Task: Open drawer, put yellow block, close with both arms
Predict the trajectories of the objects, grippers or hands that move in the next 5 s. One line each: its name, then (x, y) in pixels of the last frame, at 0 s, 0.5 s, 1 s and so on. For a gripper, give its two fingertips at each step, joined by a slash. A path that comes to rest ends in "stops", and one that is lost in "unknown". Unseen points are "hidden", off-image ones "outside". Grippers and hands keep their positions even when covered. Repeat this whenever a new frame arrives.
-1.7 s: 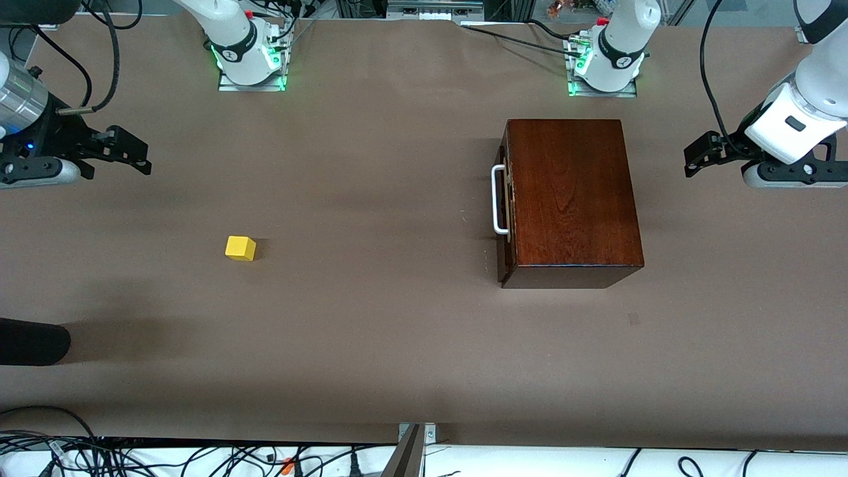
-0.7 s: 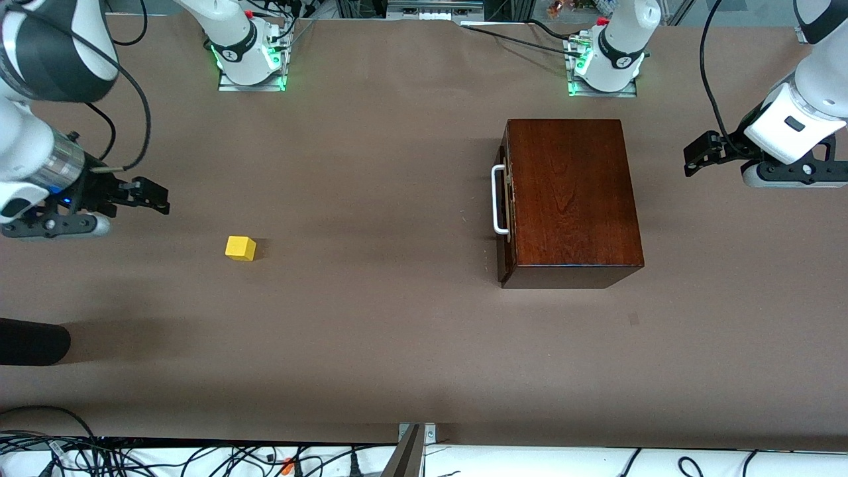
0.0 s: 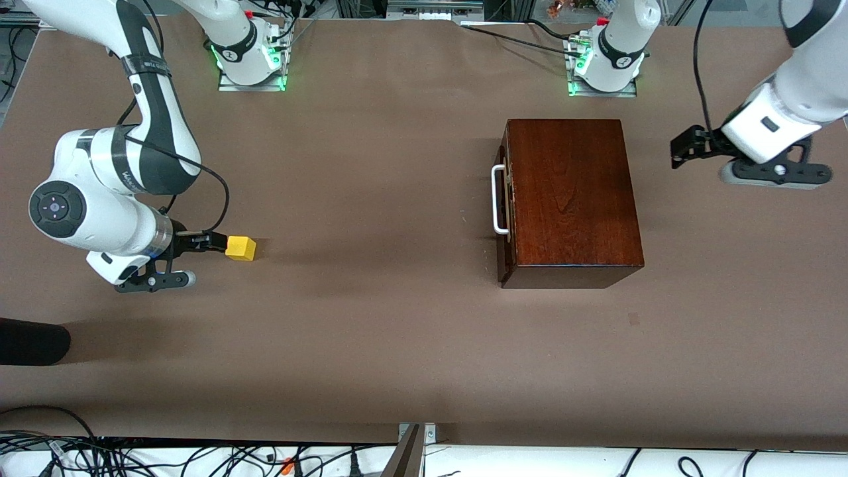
wooden drawer with white handle: (559, 200) (559, 200) (559, 200) (559, 200) (559, 200) (559, 200) (559, 200) (559, 200) (556, 200) (547, 200) (533, 200)
robot's left gripper: (672, 163)/(723, 168) (572, 166)/(618, 177) (501, 174)/(544, 181) (461, 183)/(501, 194) (450, 183)/(488, 191) (459, 194)/(496, 194) (462, 199)/(497, 199) (461, 200)/(496, 198) (459, 202)/(494, 198) (450, 203)/(485, 198) (433, 204)/(469, 198)
robot's right gripper: (179, 252)/(220, 248) (165, 249)/(209, 246) (150, 238)/(195, 235) (152, 237)/(196, 234) (142, 229)/(188, 226) (143, 228)/(188, 225) (146, 228)/(190, 225) (168, 242)/(209, 240) (187, 253)/(225, 252) (201, 250)/(236, 249) (218, 248)/(252, 247)

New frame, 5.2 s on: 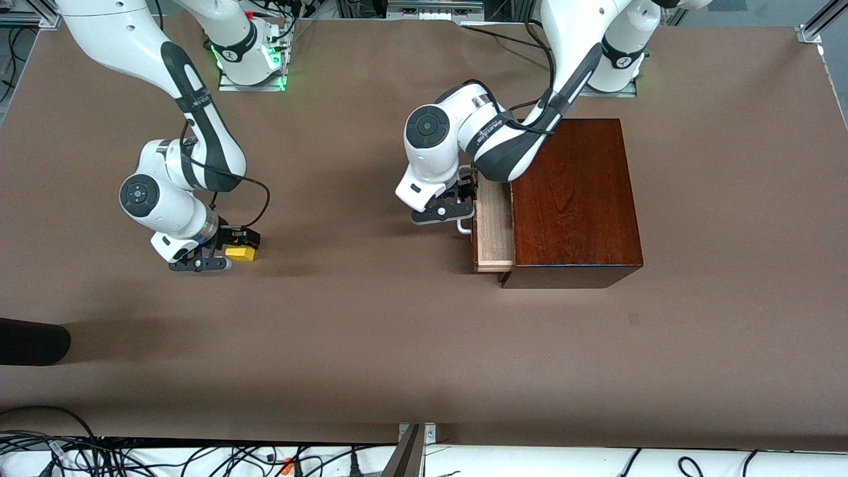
yellow block: (240, 248) (240, 248) (240, 250) (231, 255) (255, 240) (328, 220) (422, 190) (467, 177) (476, 178) (468, 187) (466, 189)
wooden drawer with white handle: (525, 200) (515, 200) (499, 200) stops
robot's left gripper: (423, 203)/(459, 198) (414, 203)/(450, 199) (397, 200)/(434, 197) (411, 190)/(451, 186) (496, 192)/(543, 190) (625, 189)/(679, 187) (688, 176)/(743, 176) (693, 162)/(746, 162) (693, 160)/(747, 161) (704, 160)/(758, 164) (702, 163)/(756, 169)
robot's right gripper: (220, 247)/(253, 246) (227, 246)/(251, 246) (229, 248)/(249, 247) (218, 253)/(239, 251) (235, 241)/(258, 233) (309, 224)/(330, 207) (411, 194)/(424, 174) (462, 185)/(469, 165) (471, 185)/(475, 167) (464, 196)/(467, 178) (461, 201)/(464, 179)

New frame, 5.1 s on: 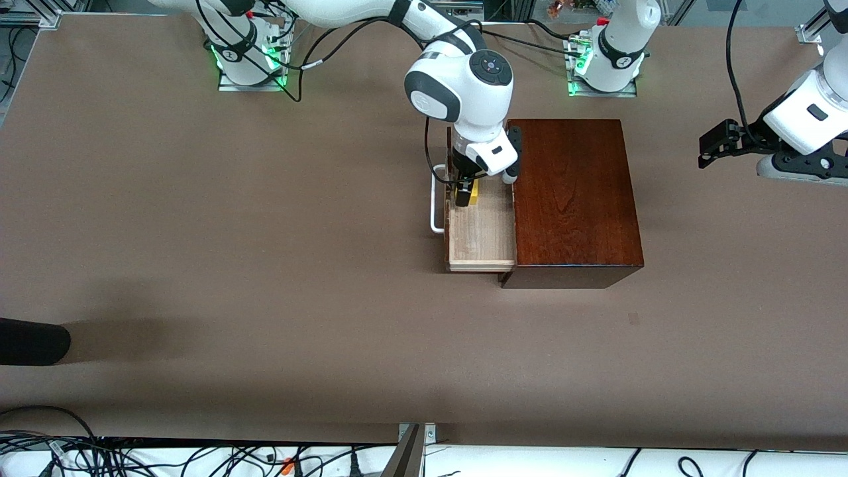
yellow block: (466, 189) (466, 189) (466, 189) (466, 189) (466, 189) (466, 189) (466, 189) (466, 189) (469, 189) (486, 190) (506, 191)
wooden drawer with white handle: (498, 200) (498, 200) (498, 200) (498, 200) (498, 200) (498, 200) (498, 200) (498, 200) (501, 200) (518, 200) (541, 200)
robot's left gripper: (702, 163)/(756, 169) (701, 163)/(756, 169) (702, 163)/(756, 169) (701, 163)/(756, 169) (623, 143)/(671, 160) (512, 130)/(546, 163) (431, 152)/(445, 191) (408, 173)/(409, 210) (421, 176)/(420, 211) (446, 179)/(443, 215) (476, 186)/(472, 223)
robot's right gripper: (460, 204)/(463, 179) (449, 201)/(460, 167) (267, 203)/(312, 165) (101, 170)/(161, 146) (109, 176)/(162, 165) (105, 177)/(159, 169) (101, 179)/(155, 172) (84, 182)/(139, 177) (73, 182)/(127, 179) stops

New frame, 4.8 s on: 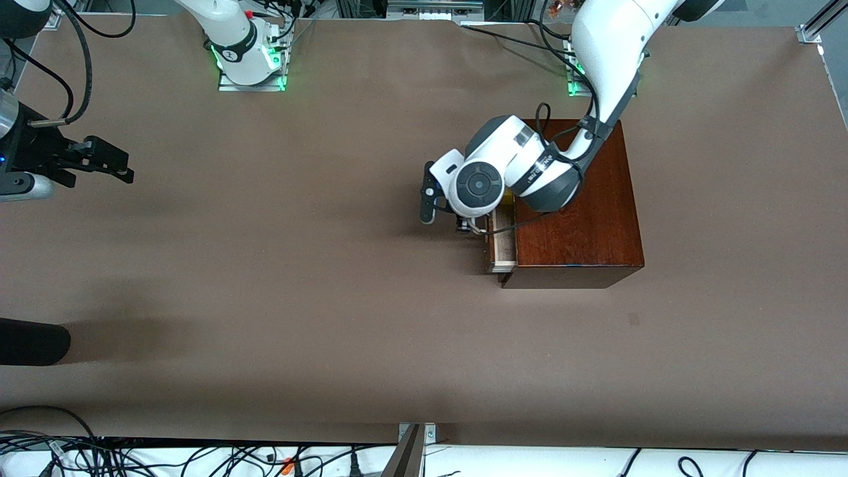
robot's left gripper: (466, 184)/(463, 220) (479, 187)/(475, 224) (482, 185)/(478, 223) (483, 185)/(479, 222) (481, 185)/(481, 223) (481, 185)/(482, 223) (481, 185)/(482, 223) (482, 185)/(482, 223) (478, 188)/(481, 226) (475, 162)/(495, 201) (572, 168)/(616, 195)

